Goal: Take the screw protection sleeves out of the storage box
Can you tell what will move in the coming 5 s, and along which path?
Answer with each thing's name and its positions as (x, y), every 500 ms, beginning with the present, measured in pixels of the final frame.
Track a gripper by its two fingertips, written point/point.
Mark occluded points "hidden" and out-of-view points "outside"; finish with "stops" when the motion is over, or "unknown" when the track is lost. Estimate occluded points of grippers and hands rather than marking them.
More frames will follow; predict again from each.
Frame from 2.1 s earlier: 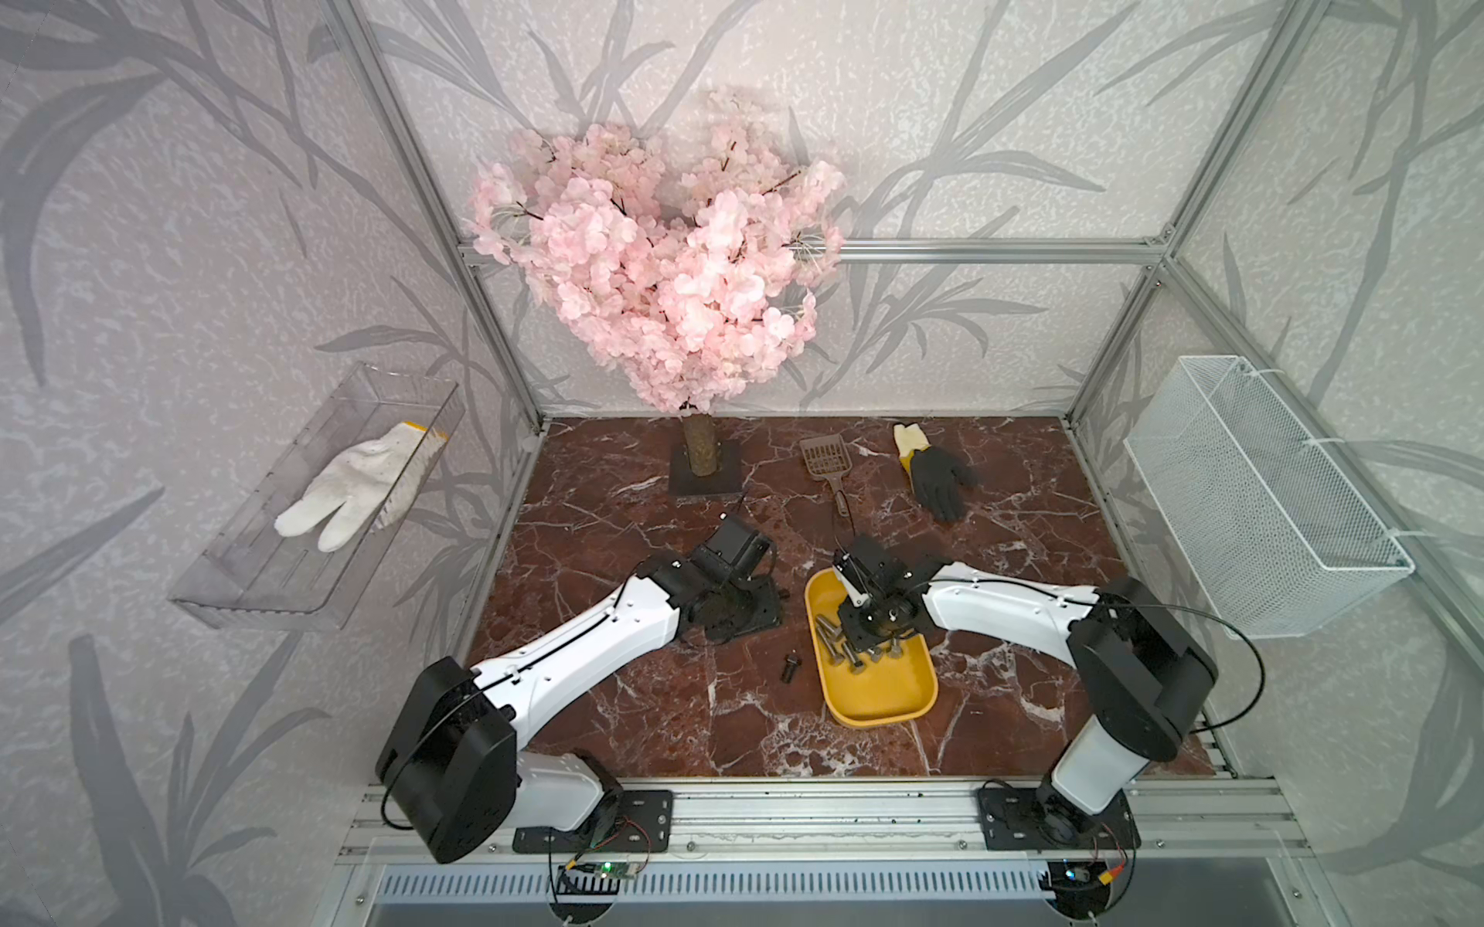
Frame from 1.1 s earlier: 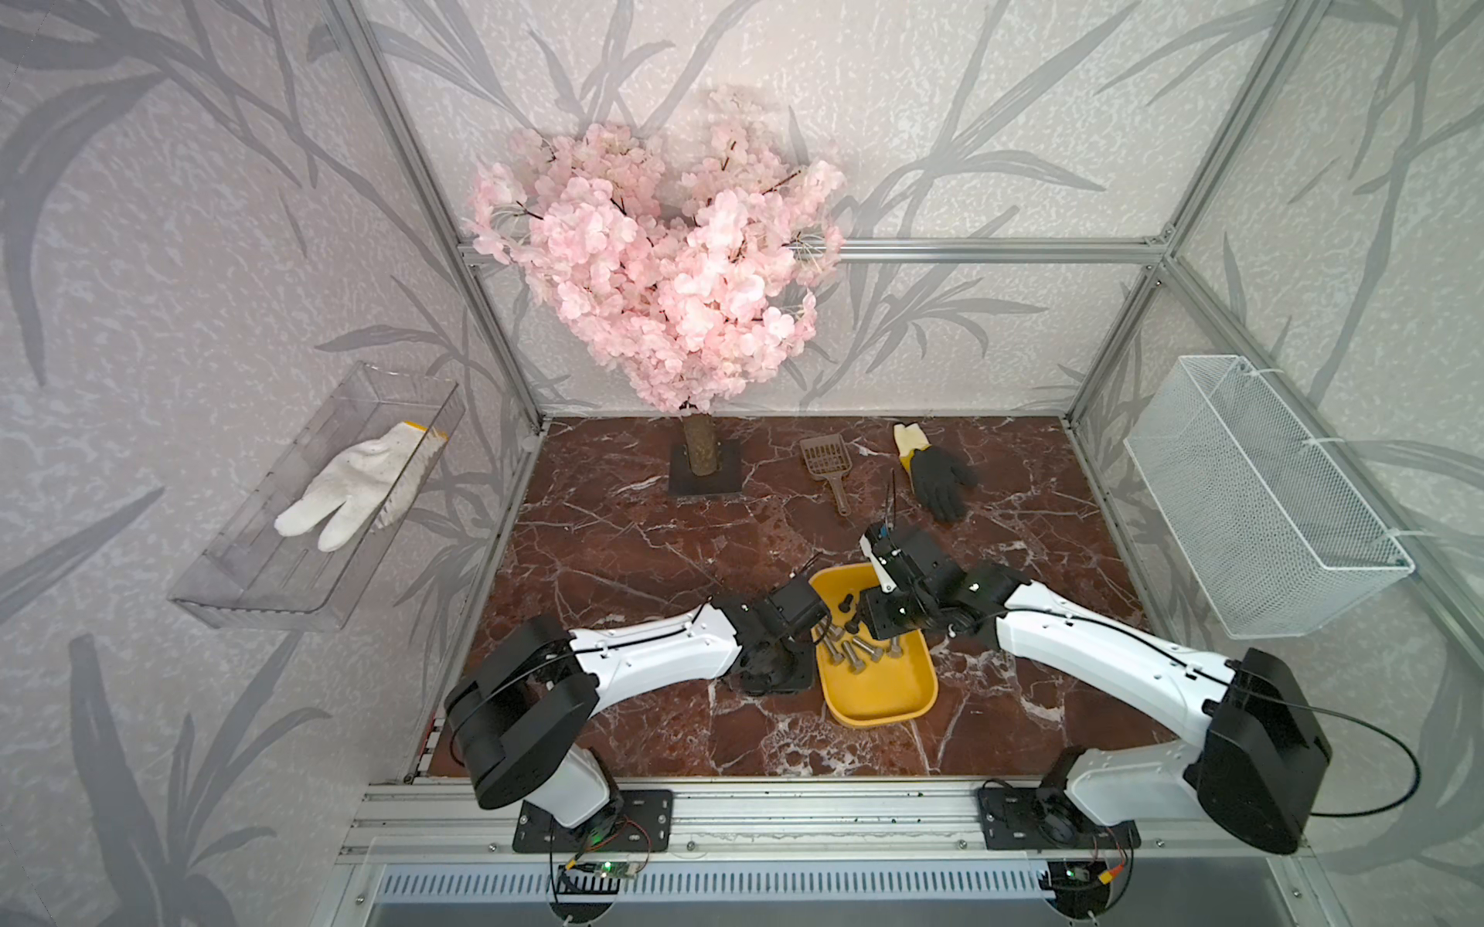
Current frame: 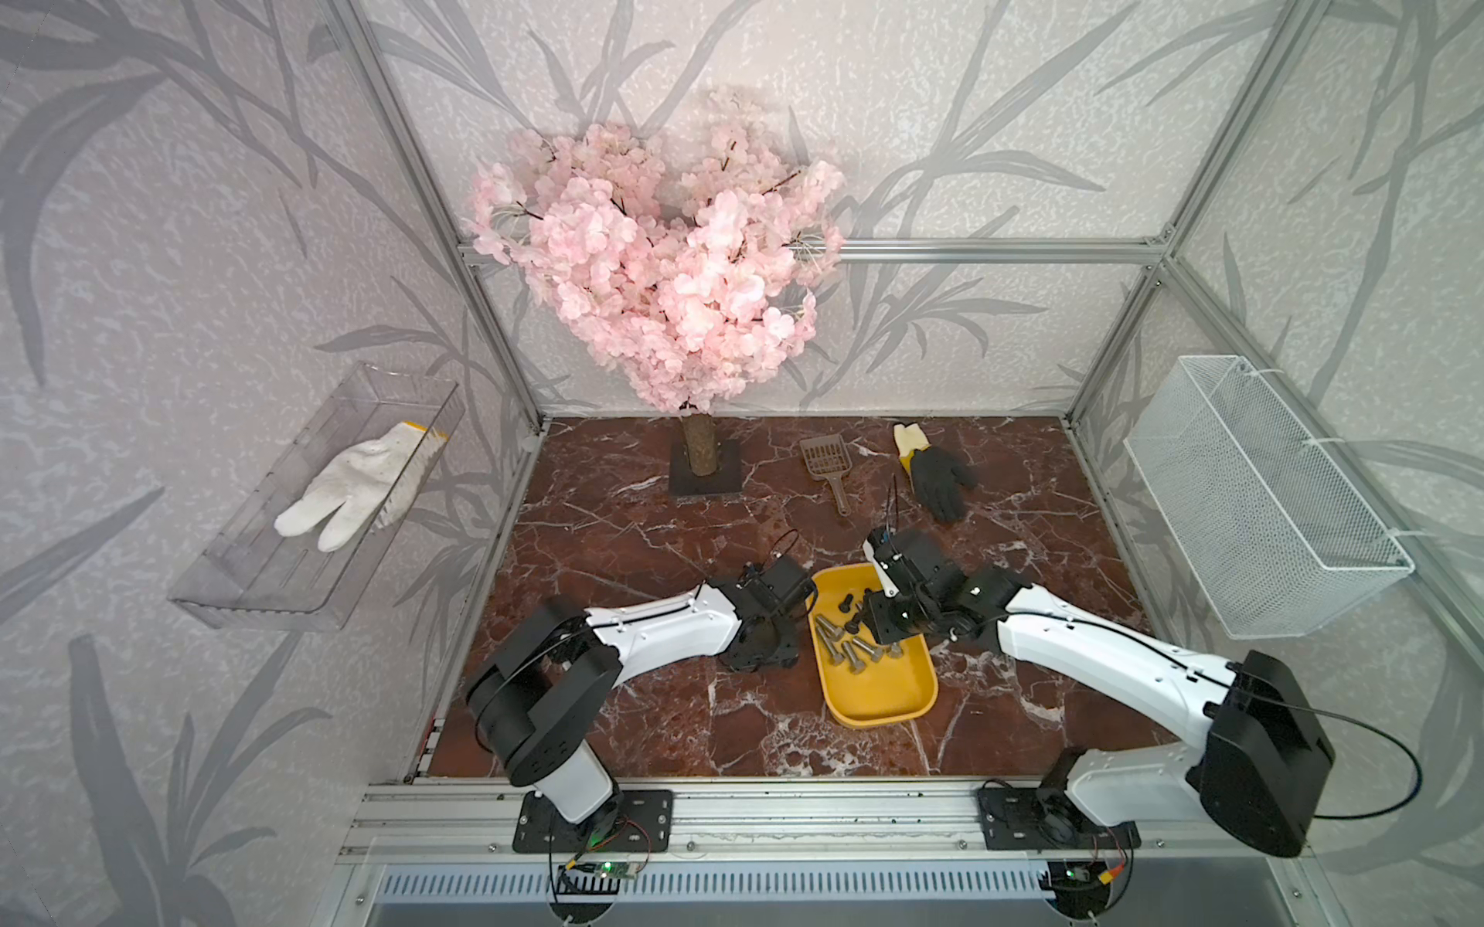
robot's left gripper: (775, 653)/(775, 653) (776, 643)/(785, 641) (775, 646)/(793, 643) (778, 647)/(790, 645) (786, 639)/(792, 638) (801, 620)/(806, 618) (802, 623)/(808, 621) (804, 622)/(809, 620) (765, 628)/(795, 620) (748, 630)/(779, 623) (747, 629)/(777, 622)
robot's right gripper: (862, 617)/(884, 610) (864, 619)/(885, 613) (866, 617)/(887, 610) (866, 617)/(888, 610) (857, 616)/(886, 608) (811, 653)/(831, 653) (793, 643)/(810, 644) (795, 641)/(802, 641) (820, 623)/(830, 622) (827, 618)/(838, 615) (825, 618)/(839, 613)

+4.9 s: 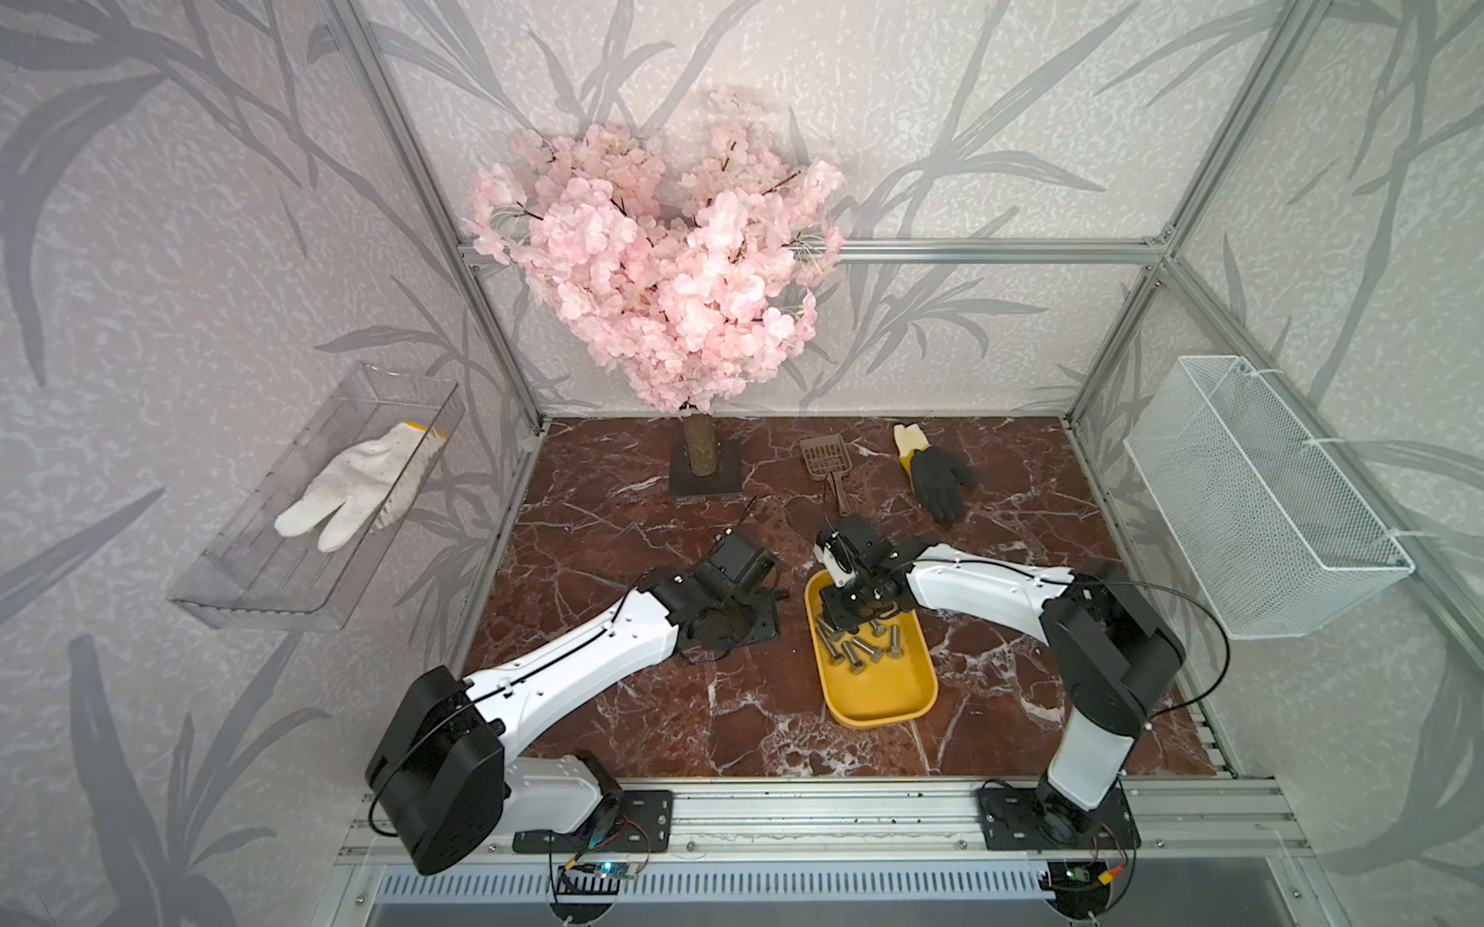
robot's left gripper: (747, 629)/(777, 622) (746, 629)/(776, 623) (782, 602)/(782, 602) (794, 607)/(794, 607) (785, 596)/(785, 596) (777, 581)/(791, 579) (763, 577)/(781, 576) (763, 587)/(778, 589) (767, 590)/(773, 590) (789, 578)/(796, 577) (815, 607)/(821, 605)
robot's right gripper: (826, 617)/(837, 613) (823, 616)/(843, 608) (845, 597)/(867, 591) (853, 600)/(875, 594) (855, 605)/(877, 599) (855, 606)/(877, 600) (855, 606)/(877, 600) (854, 606)/(876, 601) (854, 606)/(876, 601) (821, 614)/(845, 606) (802, 623)/(822, 619)

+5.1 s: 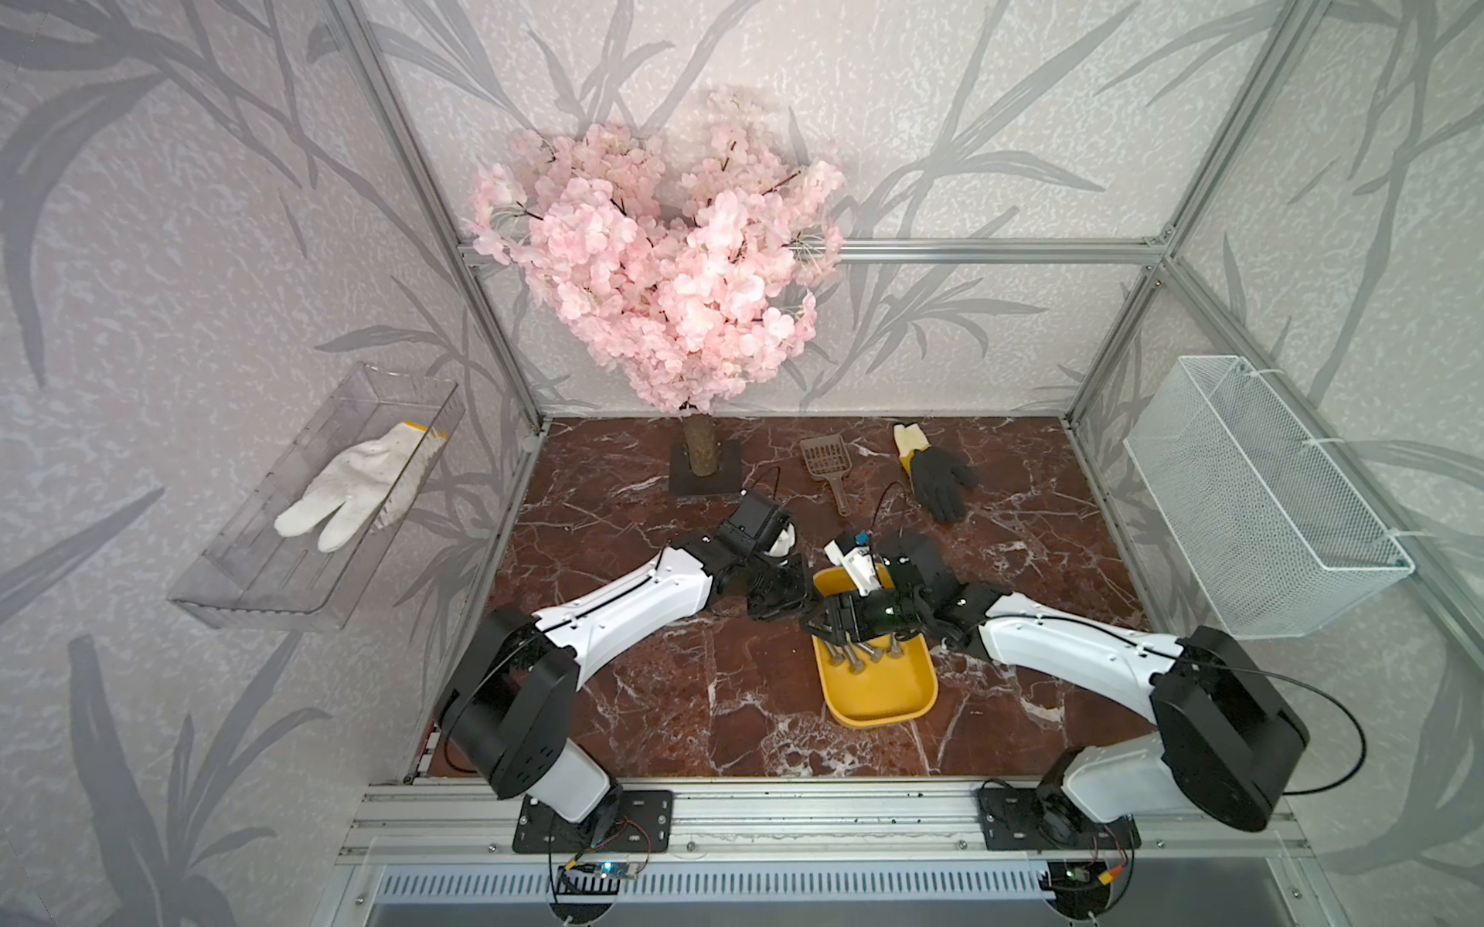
robot's left gripper: (818, 606)/(824, 604) (823, 607)/(828, 604) (817, 608)/(839, 599) (768, 597)/(802, 589) (743, 595)/(780, 589) (739, 598)/(776, 592) (734, 598)/(771, 592) (617, 568)/(680, 552) (536, 621)/(599, 592) (527, 583)/(583, 554) (558, 555)/(613, 536)
robot's right gripper: (802, 625)/(822, 620) (809, 623)/(818, 621) (815, 625)/(824, 623) (845, 621)/(856, 618) (873, 618)/(885, 613) (878, 622)/(891, 617) (873, 617)/(893, 610) (931, 565)/(993, 550) (1003, 573)/(1066, 584) (985, 552)/(1042, 559) (987, 529)/(1043, 537)

